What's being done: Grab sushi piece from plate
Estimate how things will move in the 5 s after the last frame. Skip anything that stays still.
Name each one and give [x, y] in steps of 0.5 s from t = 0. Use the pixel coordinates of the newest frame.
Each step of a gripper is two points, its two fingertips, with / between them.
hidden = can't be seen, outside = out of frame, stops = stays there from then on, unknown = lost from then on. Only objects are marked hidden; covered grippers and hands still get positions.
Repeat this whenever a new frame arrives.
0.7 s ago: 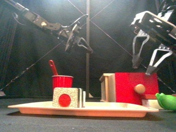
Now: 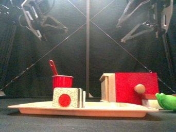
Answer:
left gripper: [67, 29]/[66, 32] [55, 24]/[54, 27] [49, 22]/[47, 25] [48, 22]/[47, 25] [48, 23]/[47, 26] [48, 23]/[47, 26] [48, 24]/[46, 27] [47, 24]/[46, 27] [47, 25]/[45, 28] [47, 26]/[45, 29] [47, 27]/[46, 29]
right gripper: [118, 27]/[122, 42] [101, 46]/[107, 55] [87, 63]/[94, 69] [80, 67]/[89, 75] [84, 64]/[94, 72] [90, 61]/[101, 65] [86, 64]/[93, 69] [85, 78]/[88, 81] [85, 89]/[87, 91] [82, 92]/[84, 95] [81, 95]/[82, 98]

